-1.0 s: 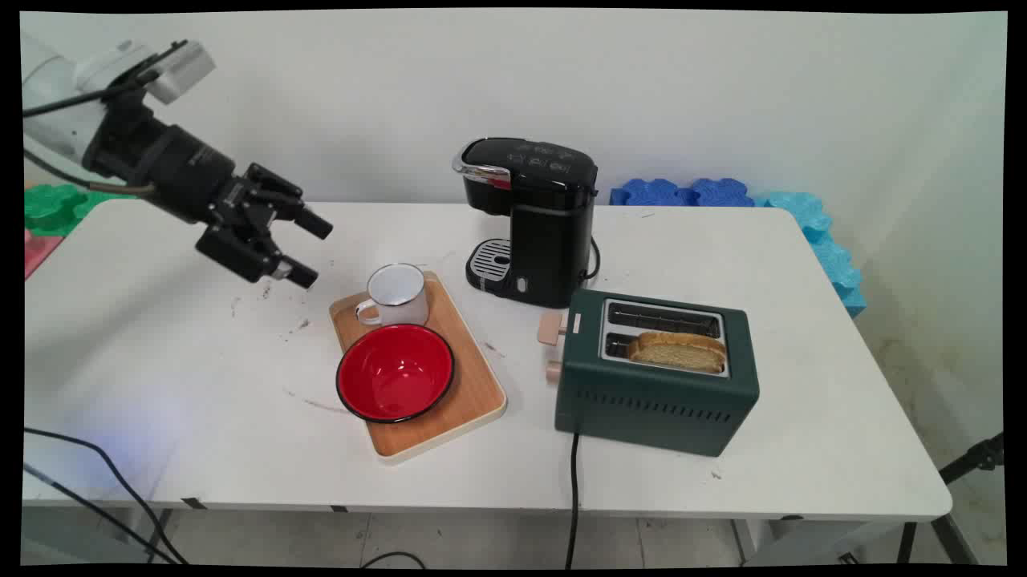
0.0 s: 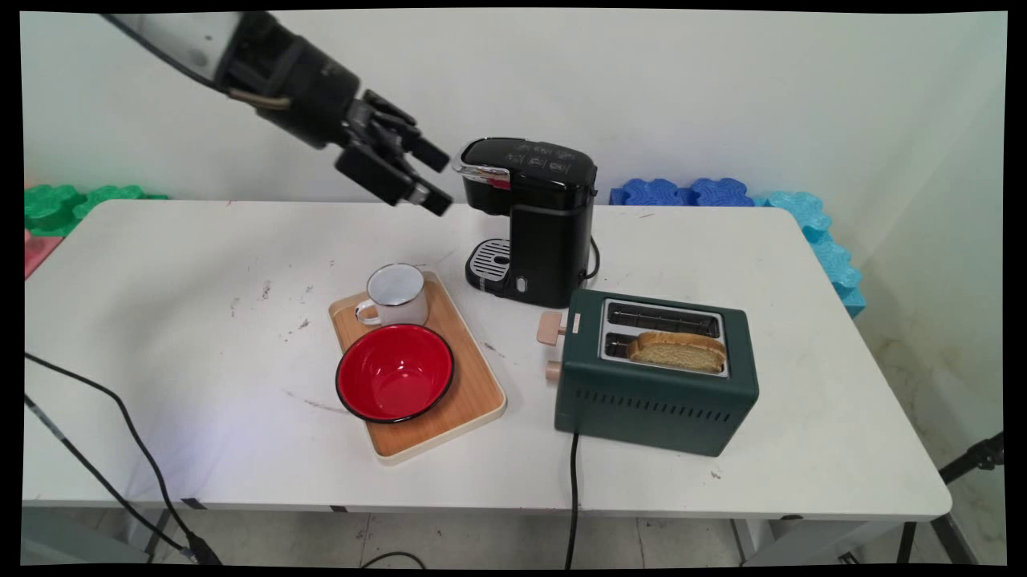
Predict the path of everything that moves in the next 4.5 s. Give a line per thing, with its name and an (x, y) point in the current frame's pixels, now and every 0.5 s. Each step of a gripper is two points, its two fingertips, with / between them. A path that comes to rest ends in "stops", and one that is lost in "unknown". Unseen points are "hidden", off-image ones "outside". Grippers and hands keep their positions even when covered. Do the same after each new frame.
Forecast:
peach toaster lever: (550, 329) (550, 329) (550, 329) (550, 329) (550, 329) (550, 329) (550, 338) (550, 347) (549, 353) (549, 357)
black robot gripper: (444, 162)/(444, 205) (493, 205)/(487, 257) (534, 268)/(530, 277) (549, 292)/(542, 299) (555, 314)/(547, 321) (549, 327)/(541, 334) (550, 332)/(542, 338) (552, 337)/(544, 343) stops

